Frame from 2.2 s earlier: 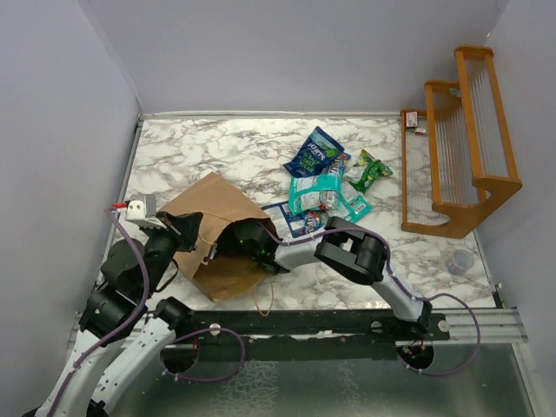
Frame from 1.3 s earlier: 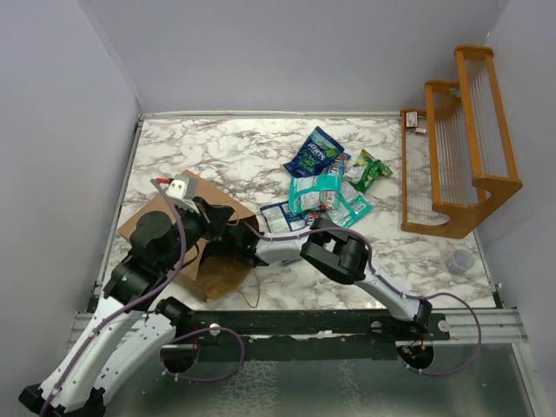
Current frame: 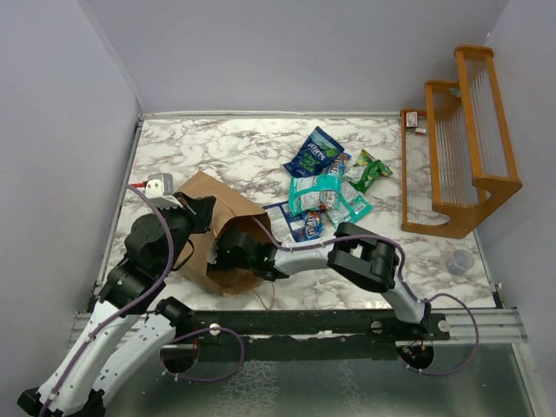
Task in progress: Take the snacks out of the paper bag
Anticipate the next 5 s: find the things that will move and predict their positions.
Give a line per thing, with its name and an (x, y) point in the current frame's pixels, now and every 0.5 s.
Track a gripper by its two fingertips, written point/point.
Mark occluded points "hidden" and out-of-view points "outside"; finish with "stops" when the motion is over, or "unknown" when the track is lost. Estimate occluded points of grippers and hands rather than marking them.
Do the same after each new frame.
brown paper bag: (208, 234) (204, 233) (201, 236) (200, 238) (200, 234) (200, 231) (200, 230) (196, 228) (195, 204) (198, 185) (203, 216)
blue and white snack bag: (290, 222) (290, 222) (290, 222) (289, 222) (289, 222) (289, 222) (289, 222) (289, 223) (290, 228) (293, 235) (299, 235)
robot's left gripper: (212, 196)/(212, 196) (195, 196)/(195, 196) (191, 200)/(191, 200) (196, 205)/(196, 205) (199, 201)/(199, 201) (206, 199)/(206, 199) (215, 198)/(215, 198) (230, 195)/(230, 195) (260, 184)/(260, 184) (260, 198)/(260, 198) (250, 196)/(250, 196)
robot's right gripper: (213, 255)/(214, 247) (227, 257)/(229, 247) (225, 257)/(229, 237) (234, 261)/(240, 235) (260, 266)/(276, 247) (254, 258)/(268, 253) (251, 263)/(257, 263) (246, 260)/(248, 260) (235, 251)/(236, 251) (237, 222)/(238, 222) (247, 236)/(257, 236)

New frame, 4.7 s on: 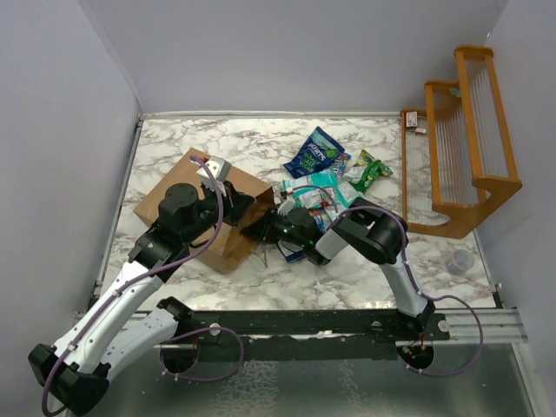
brown paper bag: (204, 210) (202, 220) (201, 219) (199, 220) (198, 220) (194, 219) (191, 220) (198, 226) (204, 228) (203, 229) (217, 217)
yellow snack packet: hidden hidden hidden hidden hidden hidden hidden hidden (227, 242) (247, 222) (295, 174)
robot's left gripper: (254, 197)/(254, 197) (245, 199)/(245, 199) (238, 198)/(238, 198) (234, 200)/(234, 200) (234, 200)/(234, 200) (234, 199)/(234, 199) (232, 199)/(232, 199) (228, 199)/(228, 199) (220, 197)/(220, 197) (208, 198)/(208, 198) (212, 167)/(212, 167)
robot's right gripper: (242, 231)/(245, 231) (253, 239)/(264, 236) (258, 255)/(263, 236) (223, 245)/(226, 225) (210, 246)/(213, 223) (207, 241)/(209, 221) (206, 232)/(206, 226) (216, 232)/(216, 228) (232, 240)/(232, 235) (255, 226)/(256, 221) (312, 178)/(318, 175)

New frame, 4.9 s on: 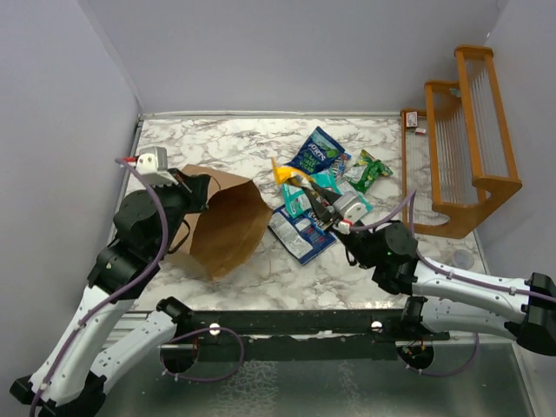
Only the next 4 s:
brown paper bag: (214, 221) (245, 191) (244, 194) (238, 201) (229, 204) (220, 209) (214, 214) stops
yellow snack packet: (291, 175) (328, 168) (326, 172) (322, 177) (318, 183) (311, 190) (304, 205) (298, 220) (297, 224)
robot's left gripper: (208, 174)/(208, 174) (223, 115)/(223, 115) (216, 148)/(216, 148) (182, 164)/(182, 164) (170, 176)/(170, 176) (165, 172)/(165, 172) (162, 185)/(178, 181) (138, 174)/(169, 166) (125, 152)/(158, 146)
robot's right gripper: (303, 184)/(308, 180) (336, 181)/(340, 180) (335, 183)/(340, 183) (329, 188)/(334, 187) (325, 194)/(329, 194) (321, 198)/(325, 197) (312, 209)/(316, 207) (297, 204)/(325, 195) (384, 138)/(418, 130)

